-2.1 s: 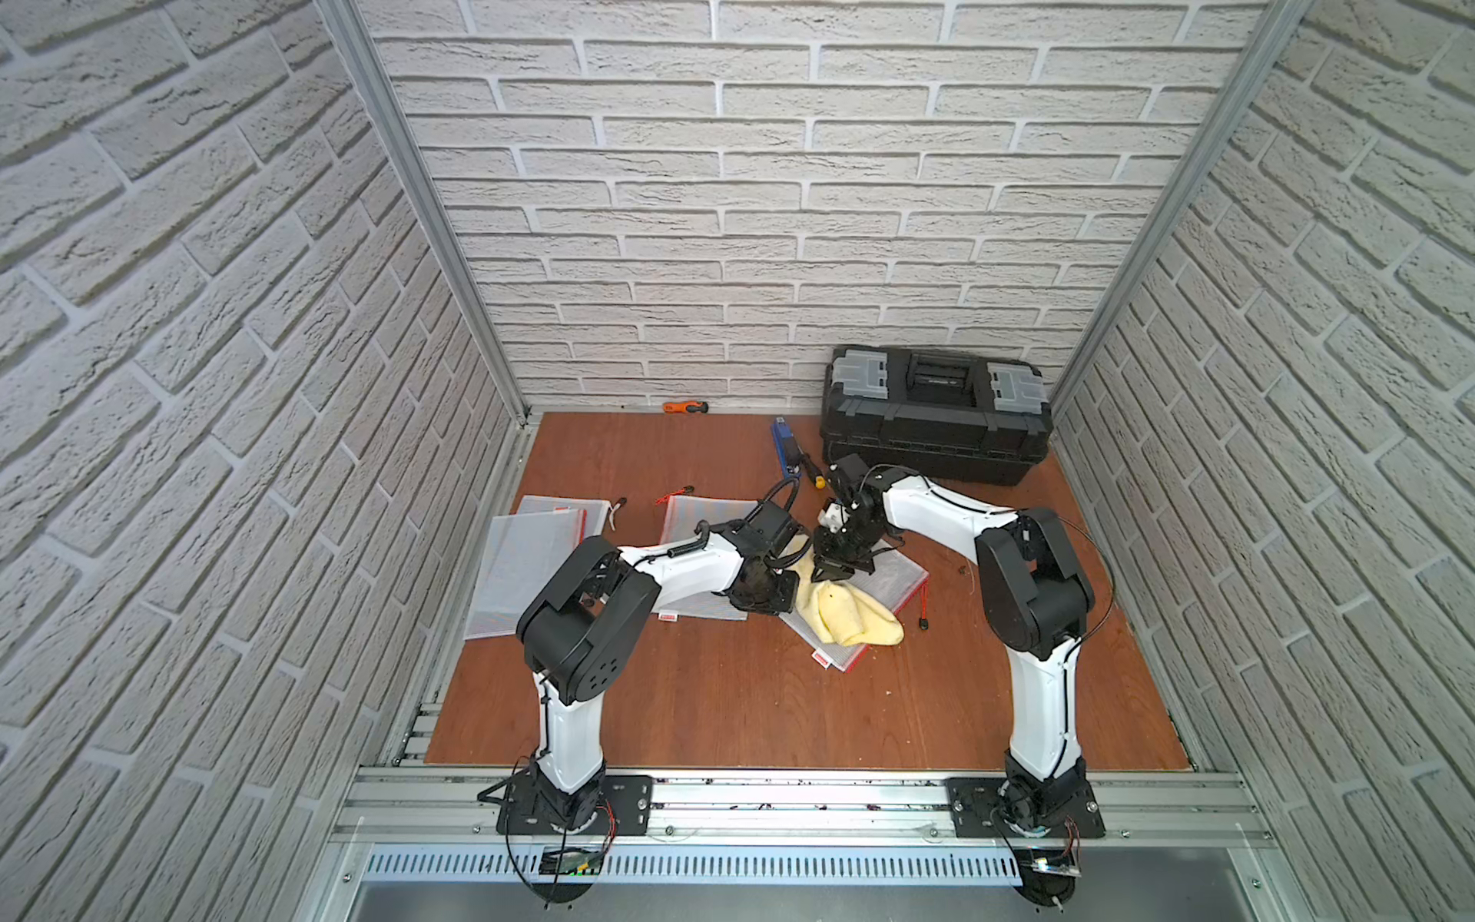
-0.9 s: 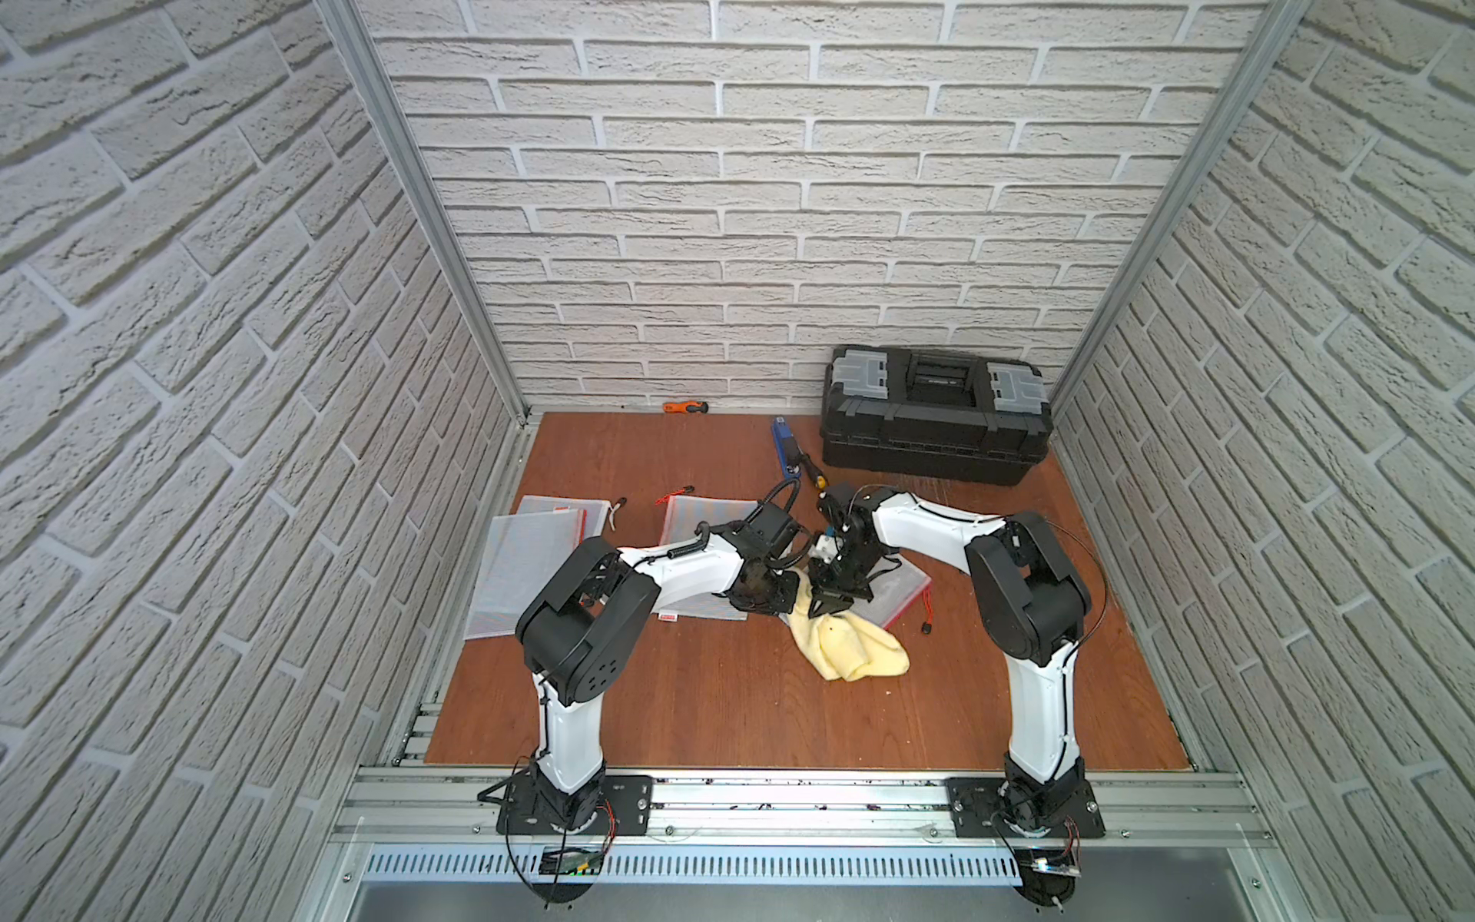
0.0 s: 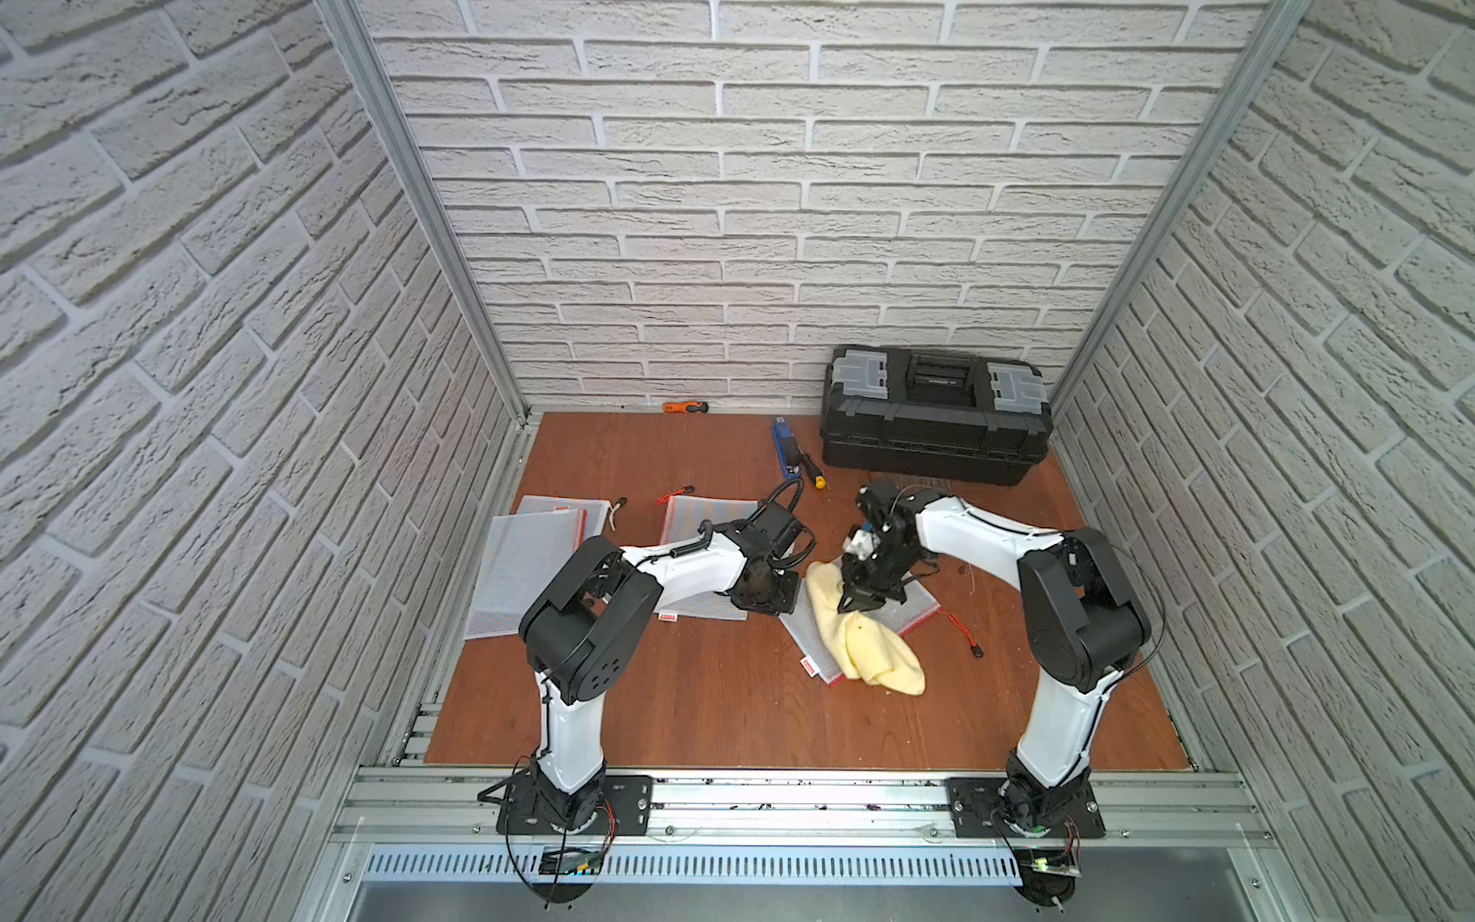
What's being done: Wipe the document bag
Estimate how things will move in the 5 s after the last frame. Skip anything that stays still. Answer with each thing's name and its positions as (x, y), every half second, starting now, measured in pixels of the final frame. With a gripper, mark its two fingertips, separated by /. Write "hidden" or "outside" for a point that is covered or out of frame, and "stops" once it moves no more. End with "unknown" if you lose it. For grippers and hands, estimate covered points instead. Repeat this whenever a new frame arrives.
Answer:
yellow cloth: (862, 634) (913, 636) (889, 652) (894, 651) (924, 630) (932, 613) (944, 591) (982, 557) (1028, 556) stops
mesh document bag with red zipper: (860, 613) (848, 609) (854, 613) (852, 604) (846, 593) (844, 586) stops
robot's left gripper: (781, 607)/(782, 607) (781, 607)/(781, 607) (781, 607)/(781, 607) (779, 609)/(780, 609) (780, 609)/(780, 609) (778, 609)/(779, 609) (778, 609)/(779, 609) (795, 552)/(834, 570) (851, 584)/(886, 607) (860, 601)/(889, 619) (861, 610)/(880, 622)
robot's right gripper: (845, 610)/(846, 610) (897, 608)/(898, 609) (875, 619)/(876, 620) (853, 632)/(854, 633) (917, 617)/(918, 617) (854, 619)/(855, 619) (938, 577)/(939, 578) (996, 536)/(997, 537) (1045, 539)/(1046, 540) stops

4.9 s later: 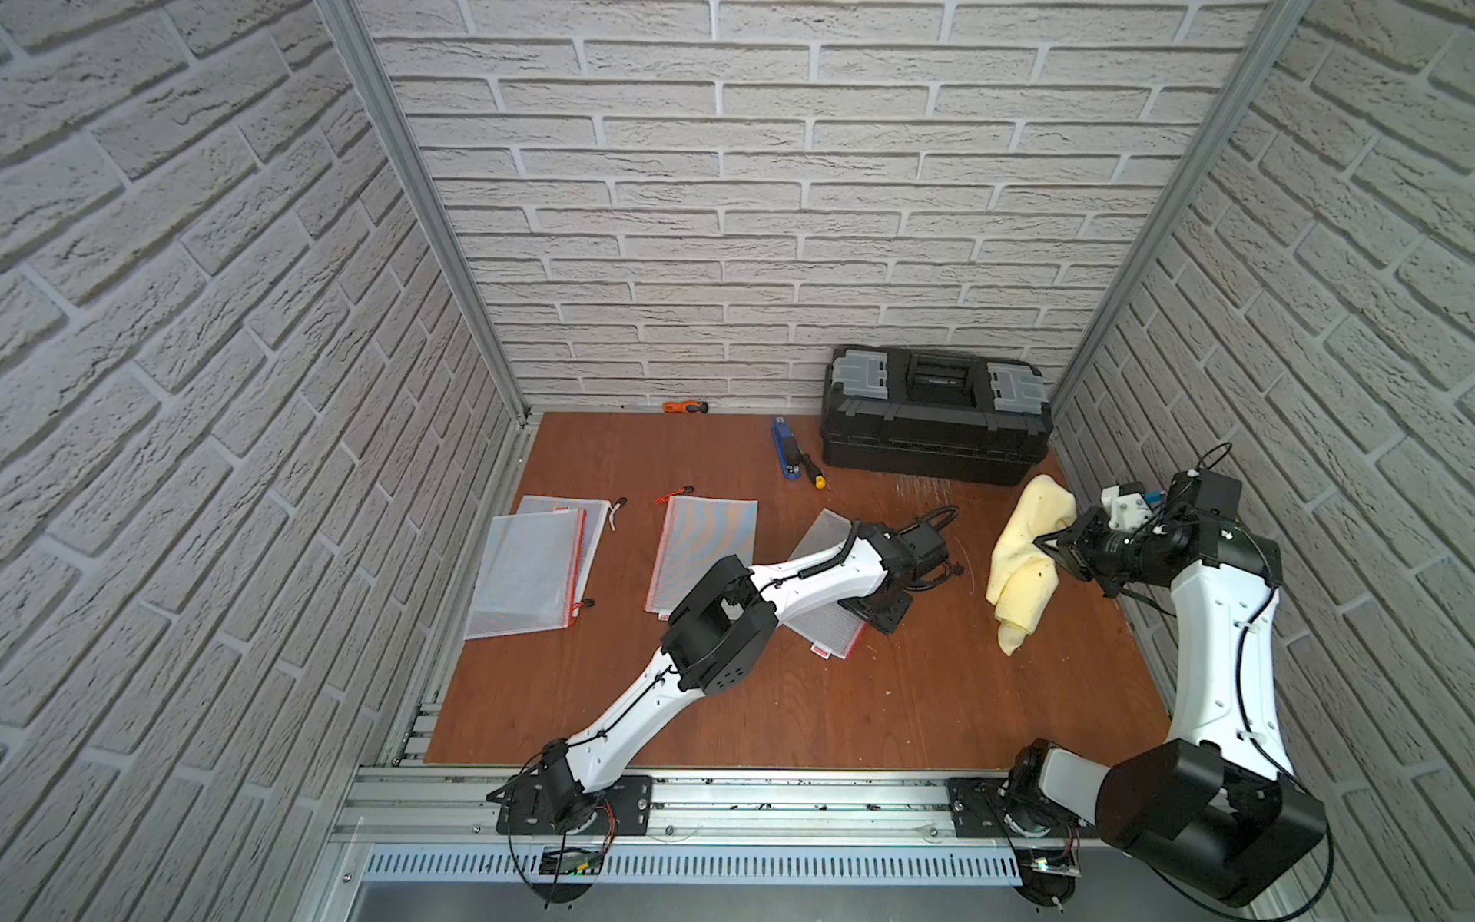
yellow cloth: (1026, 560) (1023, 562) (1021, 565) (1014, 565) (1000, 565) (983, 567) (975, 571) (968, 575) stops
mesh document bag with red zipper: (834, 583) (828, 576) (821, 570) (729, 487) (581, 534) (526, 575) (514, 577) stops
robot's left gripper: (859, 608)/(882, 623) (870, 615)/(871, 615) (855, 591)/(856, 591) (715, 467)/(716, 467) (550, 509)/(551, 509) (526, 553)/(527, 553) (535, 556)/(545, 558) (557, 516)/(615, 526) (657, 522)/(696, 523) (645, 538)/(675, 535) (654, 541)/(669, 539)
robot's right gripper: (1038, 544)/(1039, 544) (1037, 545)/(1038, 546) (1033, 547)/(1033, 548) (1028, 548)/(1028, 549) (1008, 546)/(1009, 547) (990, 545)/(990, 546) (982, 552)/(983, 553) (975, 555)/(976, 556) stops

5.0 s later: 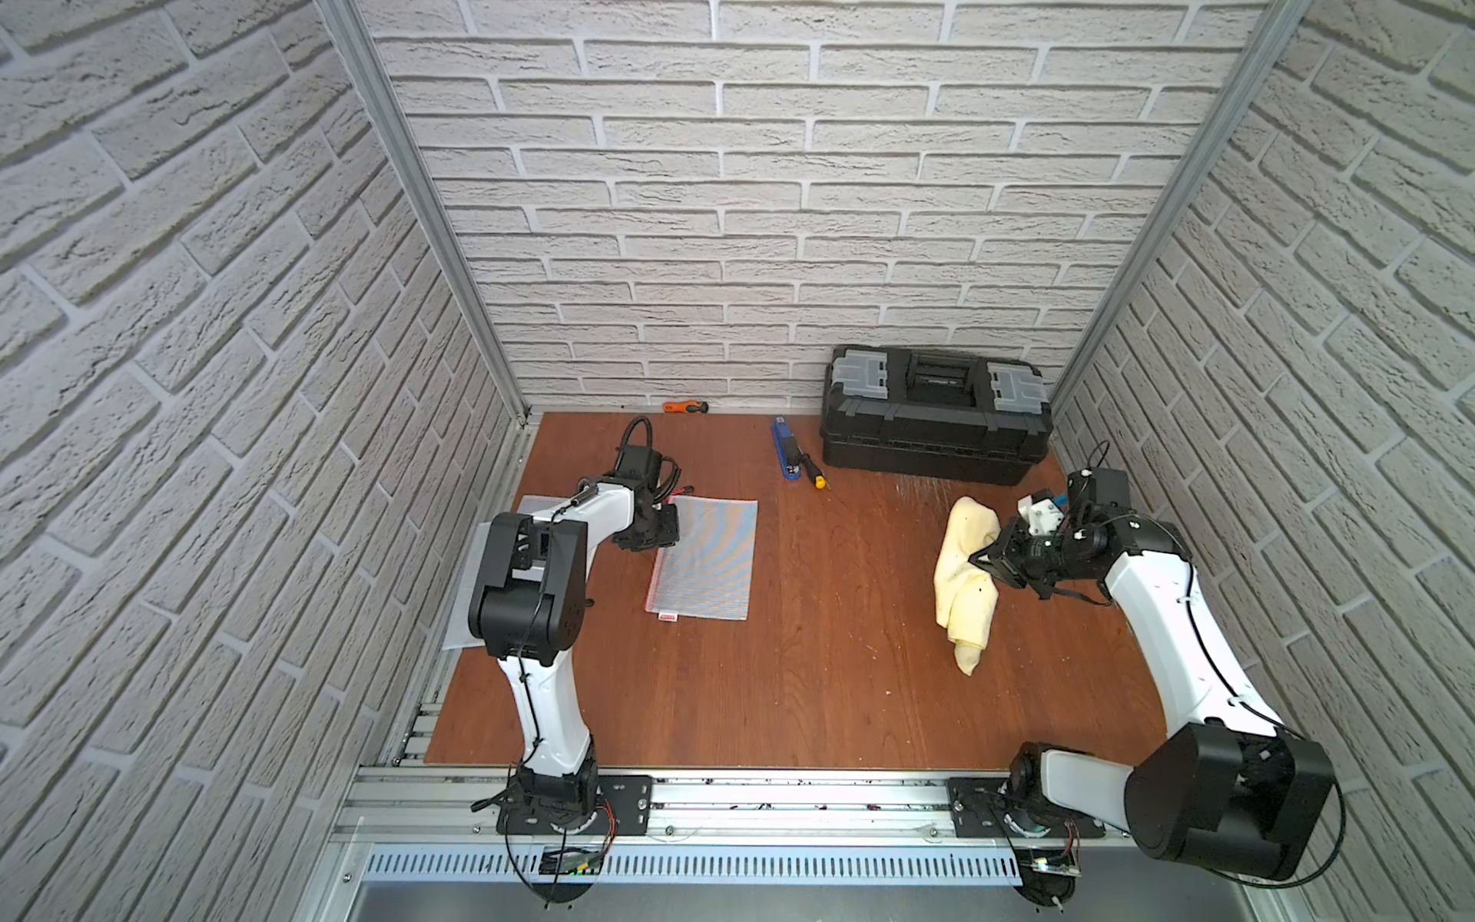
yellow cloth: (966, 581) (963, 579) (876, 597) (822, 658) (859, 631) (871, 622) (869, 619) (849, 604) (826, 589) (911, 596) (835, 638)
mesh document bag with red zipper: (703, 558) (712, 560) (809, 611) (813, 609) (827, 602) (829, 604) (828, 604) (831, 612) (828, 620) stops
robot's left gripper: (653, 542)/(670, 539) (670, 539)/(671, 539) (774, 571)/(774, 571) (777, 581)/(778, 581) (782, 592)/(783, 592) stops
robot's right gripper: (971, 561)/(972, 562) (969, 559)/(970, 560) (876, 576)/(877, 576) (798, 633)/(799, 633) (831, 599)/(831, 600) (835, 600)/(836, 601) (825, 605)/(826, 605) (862, 590)/(863, 590) (812, 561)/(812, 561) (908, 570)/(909, 571) (813, 598)/(814, 598)

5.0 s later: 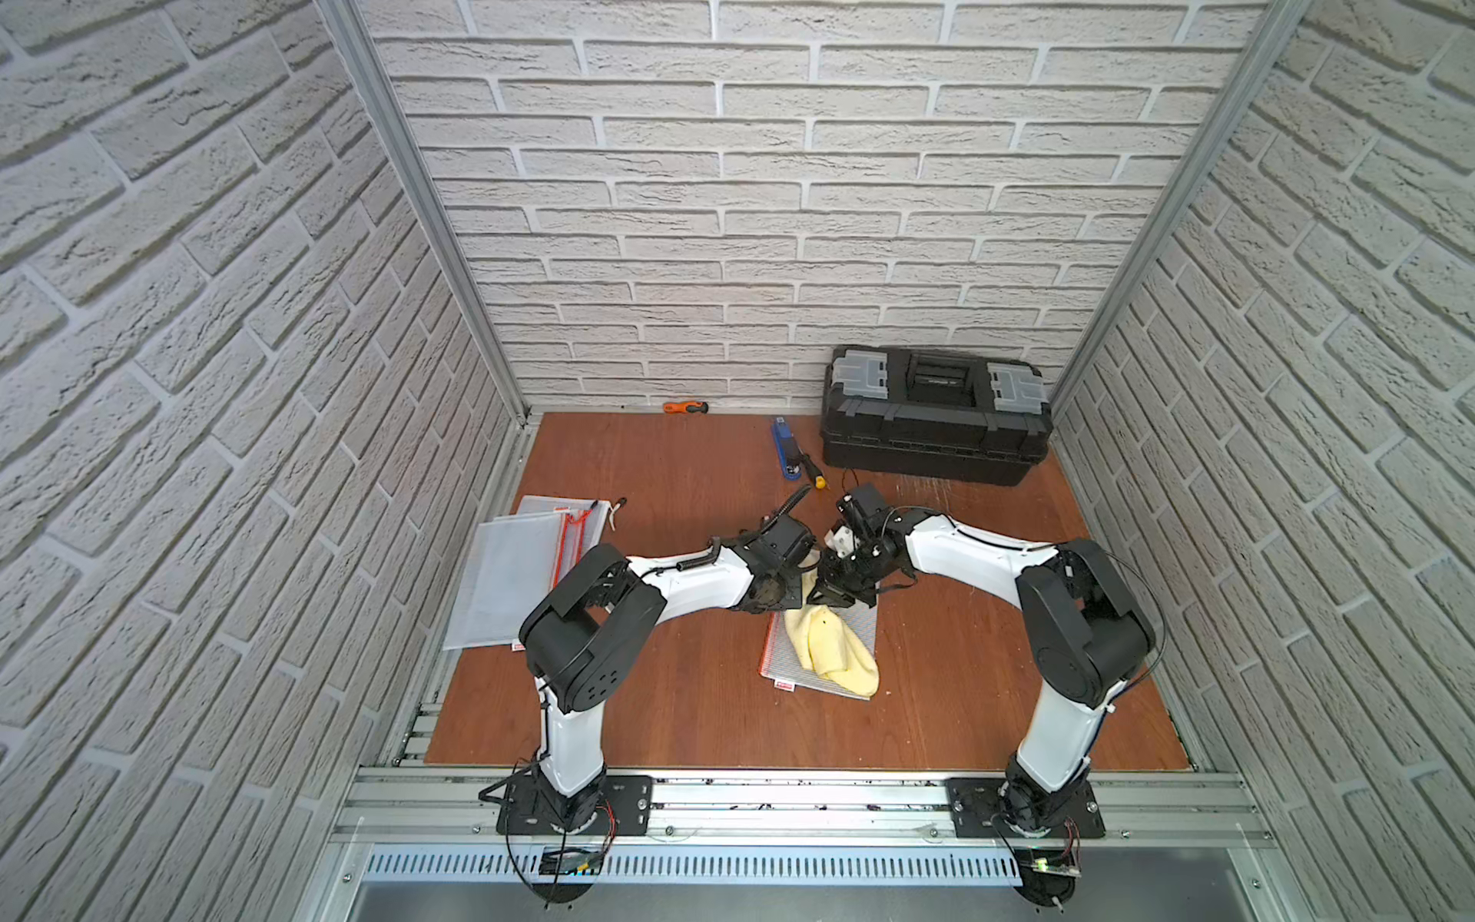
yellow cloth: (830, 641) (854, 631) (856, 642) (863, 658) (929, 651) (932, 646) (935, 642) (876, 612) (840, 619) (809, 634) (843, 619)
mesh document bag with red zipper: (823, 622) (823, 622) (824, 622) (810, 617) (766, 596) (732, 563) (799, 595) (794, 606) (799, 611) stops
robot's left gripper: (780, 596)/(780, 596) (779, 596)/(780, 596) (778, 593)/(779, 593) (776, 594)/(777, 594) (731, 542)/(732, 542) (753, 518)/(753, 519) (831, 558)/(865, 588) (776, 581)/(776, 581) (747, 622)/(748, 622) stops
robot's right gripper: (812, 600)/(813, 601) (896, 599)/(897, 599) (807, 618)/(808, 618) (856, 627)/(857, 628) (923, 617)/(924, 618) (930, 615)/(931, 616) (951, 615)/(952, 616) (894, 591)/(895, 591) (782, 575)/(783, 575) (783, 603)/(784, 603) (877, 575)/(878, 575)

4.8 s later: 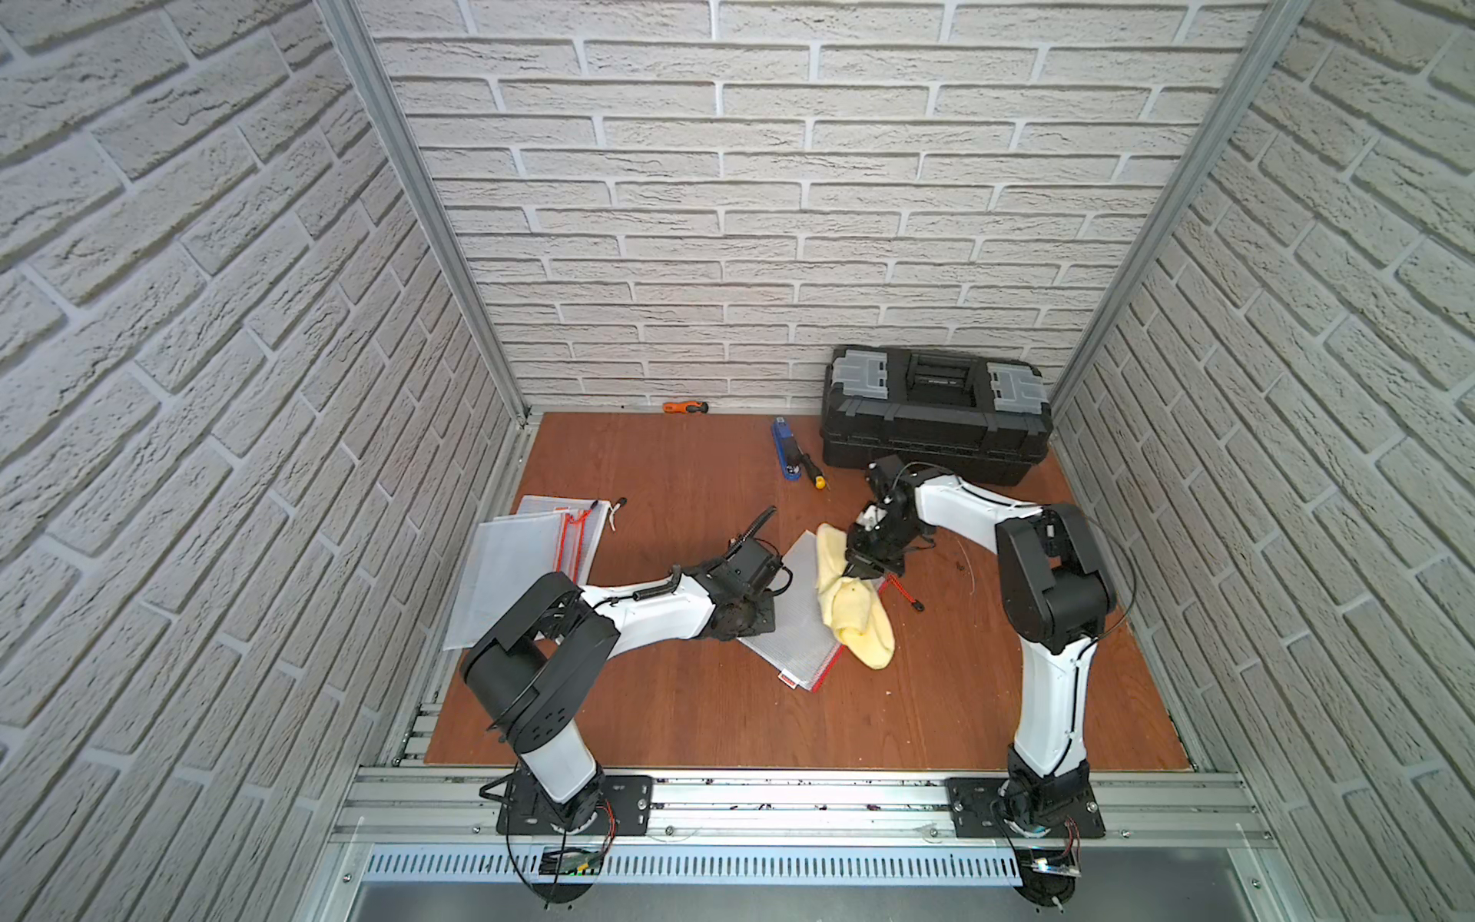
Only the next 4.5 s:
yellow cloth: (853, 599) (827, 648) (864, 629) (840, 618) (835, 602) (900, 579) (938, 603) (968, 622) stops
robot's left gripper: (754, 619)/(755, 619) (757, 616)/(758, 616) (756, 616)/(756, 616) (756, 616)/(756, 616) (756, 615)/(756, 615) (716, 600)/(747, 597) (633, 517)/(690, 503) (532, 536)/(593, 521) stops
robot's right gripper: (845, 579)/(846, 579) (801, 620)/(801, 621) (864, 605)/(865, 605) (833, 581)/(834, 581) (830, 572)/(831, 572) (925, 537)/(926, 538) (930, 588)/(953, 604) (977, 523)/(1029, 545) (966, 541)/(1020, 551) (950, 533)/(1003, 537)

